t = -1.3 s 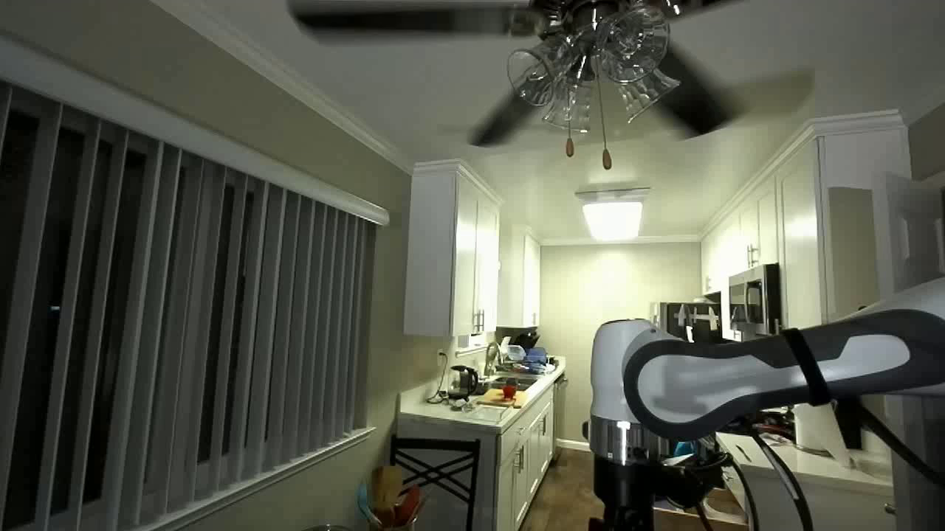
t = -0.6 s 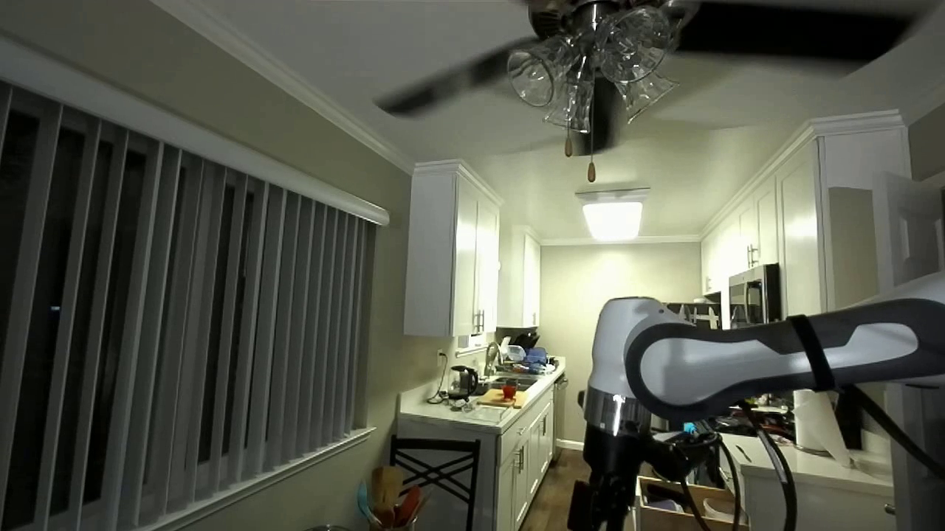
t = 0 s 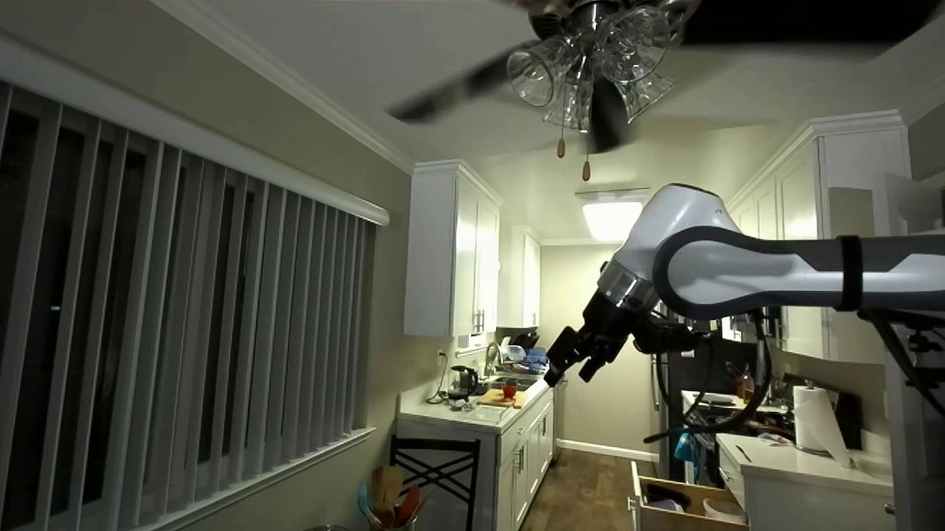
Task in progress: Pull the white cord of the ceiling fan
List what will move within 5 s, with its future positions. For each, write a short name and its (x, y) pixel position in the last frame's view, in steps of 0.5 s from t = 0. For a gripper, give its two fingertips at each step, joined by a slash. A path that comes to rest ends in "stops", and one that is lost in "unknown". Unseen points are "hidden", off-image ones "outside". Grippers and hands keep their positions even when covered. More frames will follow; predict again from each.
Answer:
robot gripper: (548, 383)/(582, 379) (550, 342)/(584, 341) (552, 301)/(585, 303) (565, 237)/(585, 232) (575, 185)/(583, 173) (571, 175)/(577, 164) (568, 168)/(573, 158) (570, 168)/(574, 158) (572, 167)/(575, 158) (576, 170)/(578, 160) (584, 175)/(584, 162)

